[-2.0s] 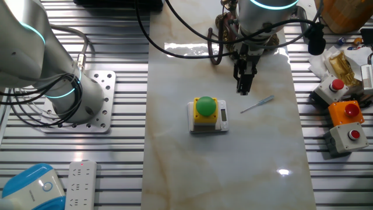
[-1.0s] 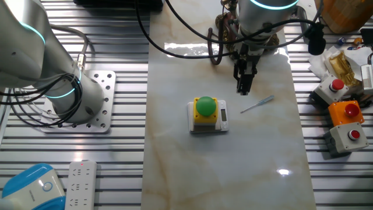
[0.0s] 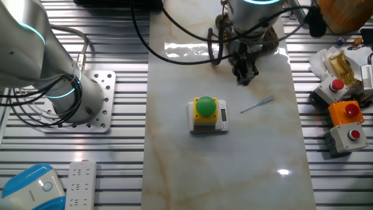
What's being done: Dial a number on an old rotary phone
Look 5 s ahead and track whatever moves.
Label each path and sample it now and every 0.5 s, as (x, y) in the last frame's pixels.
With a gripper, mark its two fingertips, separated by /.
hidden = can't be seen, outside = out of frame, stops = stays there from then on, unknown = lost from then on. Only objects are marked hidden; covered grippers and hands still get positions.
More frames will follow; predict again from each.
gripper: (236, 71)/(241, 84) (239, 77)/(239, 78) (239, 78)/(239, 78) (239, 78)/(239, 78) (238, 78)/(238, 78) (238, 78)/(238, 78) (239, 78)/(239, 78) (238, 76)/(240, 81) (240, 82)/(240, 82) (254, 84)/(254, 84) (269, 89)/(269, 89)

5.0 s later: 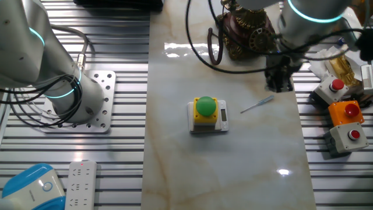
gripper: (269, 89)/(269, 89) (274, 95)/(274, 95) (274, 99)/(274, 99) (273, 99)/(273, 99) (274, 98)/(274, 98) (272, 96)/(272, 96) (270, 96)/(270, 96) (269, 96)/(269, 96) (264, 95)/(264, 95) stops

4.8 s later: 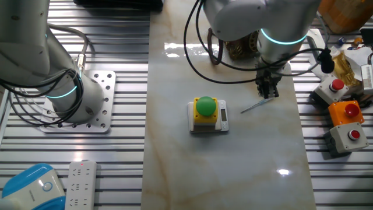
gripper: (263, 95)/(263, 95) (263, 95)/(263, 95) (263, 95)/(263, 95) (263, 95)/(263, 95) (263, 95)/(263, 95) (263, 95)/(263, 95) (262, 95)/(262, 95) (262, 93)/(264, 98) (261, 97)/(263, 102) stops

